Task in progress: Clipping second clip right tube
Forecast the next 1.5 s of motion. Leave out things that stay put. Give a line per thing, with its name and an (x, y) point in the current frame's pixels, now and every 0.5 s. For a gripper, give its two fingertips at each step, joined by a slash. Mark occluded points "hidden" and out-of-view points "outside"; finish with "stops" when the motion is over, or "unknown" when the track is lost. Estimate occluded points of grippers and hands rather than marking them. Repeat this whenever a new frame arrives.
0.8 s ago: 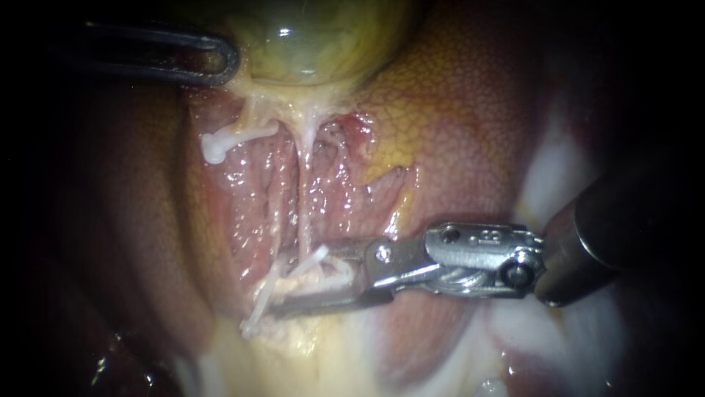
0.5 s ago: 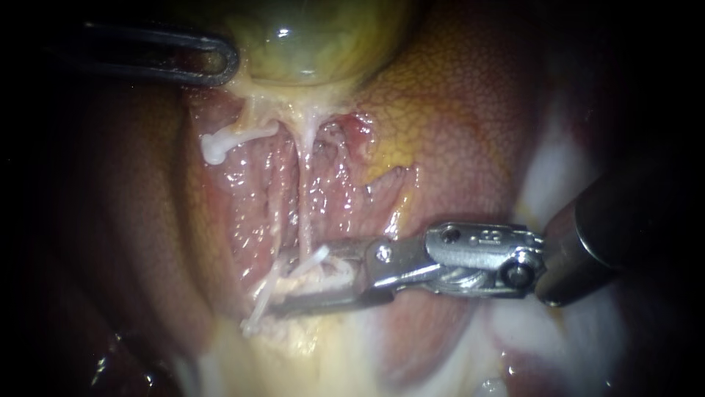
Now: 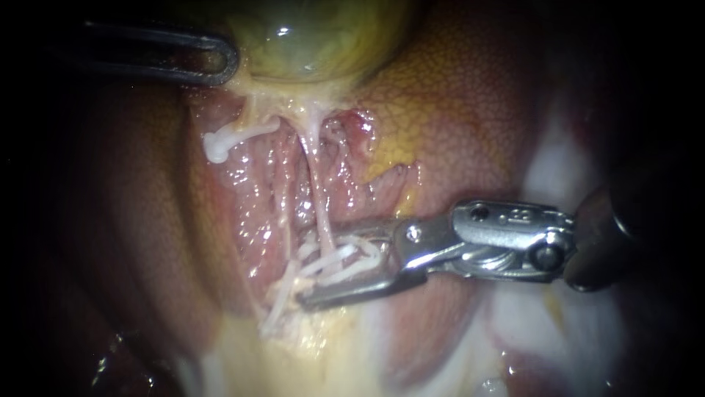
white surgical clip: (339, 258) (335, 250) (323, 255) (311, 260)
right gripper: (298, 302)/(302, 237) (294, 291)/(297, 228) (284, 296)/(282, 237) (275, 301)/(266, 246)

